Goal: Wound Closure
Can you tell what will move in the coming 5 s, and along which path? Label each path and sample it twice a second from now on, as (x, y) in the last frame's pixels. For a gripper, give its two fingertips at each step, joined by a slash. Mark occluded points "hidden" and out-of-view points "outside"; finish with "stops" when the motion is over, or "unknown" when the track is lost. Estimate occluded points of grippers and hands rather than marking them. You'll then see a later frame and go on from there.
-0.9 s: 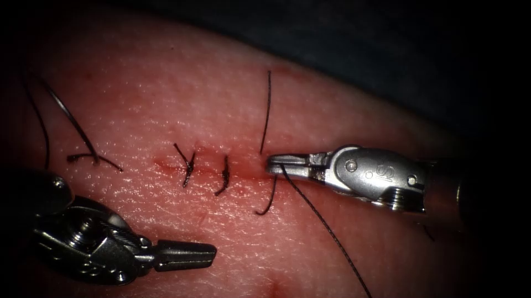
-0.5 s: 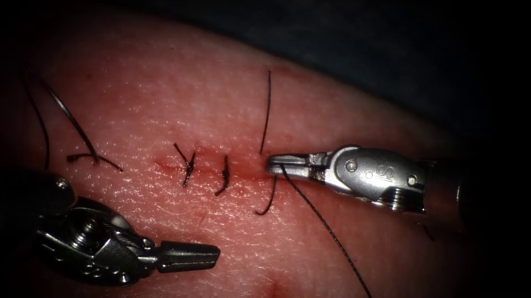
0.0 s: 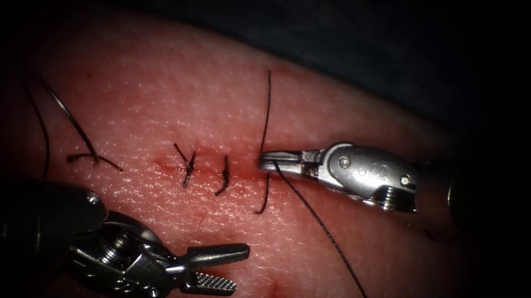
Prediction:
long black suture thread: (290, 185) (285, 171) (276, 171) (271, 174) (269, 175) (269, 175) (268, 175) (256, 179) (234, 180) (211, 179) (191, 178)
left gripper: (249, 250)/(235, 288) (274, 245)/(255, 291) (304, 241)/(282, 287) (322, 249)/(300, 289) (344, 262)/(321, 296) (367, 272)/(343, 297) (373, 285)/(357, 297) outside outside outside (178, 205)/(174, 216)
right gripper: (261, 156)/(259, 165) (255, 137)/(253, 147) (241, 126)/(239, 135) (231, 124)/(229, 132) (230, 125)/(228, 133) (229, 125)/(227, 133) (228, 125)/(227, 133) (231, 126)/(229, 135) (237, 137)/(235, 146) (245, 151)/(242, 160) (250, 165)/(248, 174)

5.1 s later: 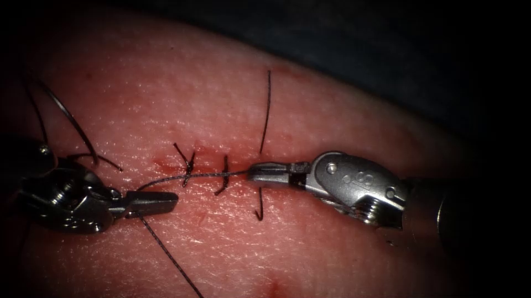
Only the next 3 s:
long black suture thread: (189, 177) (179, 170) (173, 166) (180, 166) (188, 166) (195, 166) (203, 168)
left gripper: (178, 197)/(174, 208) (166, 199)/(162, 210) (170, 200)/(167, 211) (191, 203)/(187, 213) (212, 204)/(207, 216) (226, 198)/(221, 208) (234, 175)/(230, 184)
right gripper: (250, 168)/(248, 177) (260, 168)/(258, 199) (273, 151)/(273, 194) (281, 131)/(281, 153) (270, 111)/(269, 120) (235, 110)/(234, 119) (215, 129)/(215, 137)

